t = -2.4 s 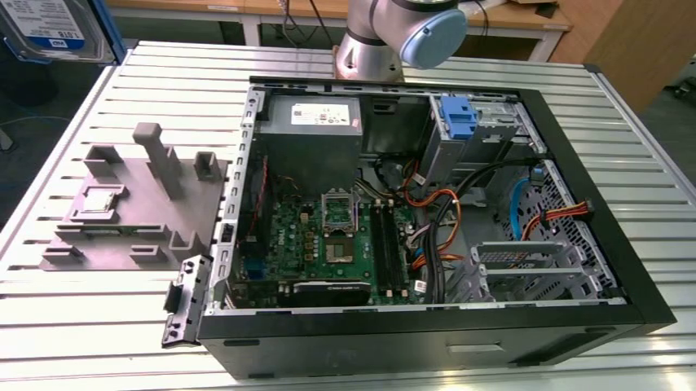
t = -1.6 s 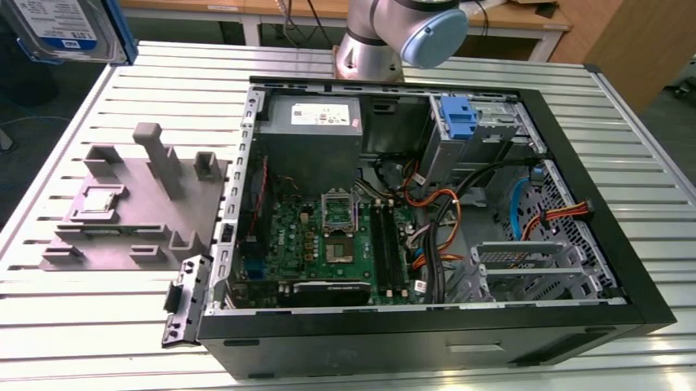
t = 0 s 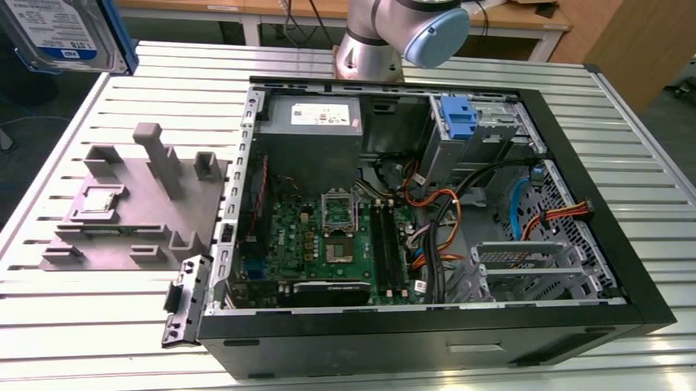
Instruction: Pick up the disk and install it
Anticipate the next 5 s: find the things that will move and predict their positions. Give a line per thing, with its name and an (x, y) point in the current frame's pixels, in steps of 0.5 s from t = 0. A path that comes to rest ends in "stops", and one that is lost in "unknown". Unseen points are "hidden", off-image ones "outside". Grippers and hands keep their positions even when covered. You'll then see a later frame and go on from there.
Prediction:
hard disk in blue caddy: (64, 24) (64, 24) (66, 24) (70, 24) (71, 24) (73, 24) (74, 24) (76, 24) stops

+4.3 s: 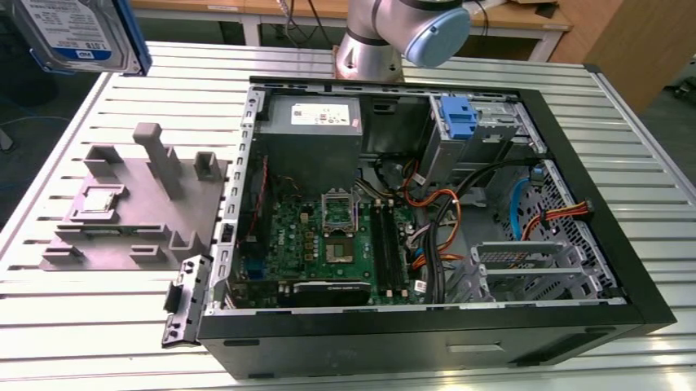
hard disk in blue caddy: (78, 24) (80, 25) (81, 25) (83, 25) (85, 25) (87, 25) (90, 25) (93, 25) (95, 25) stops

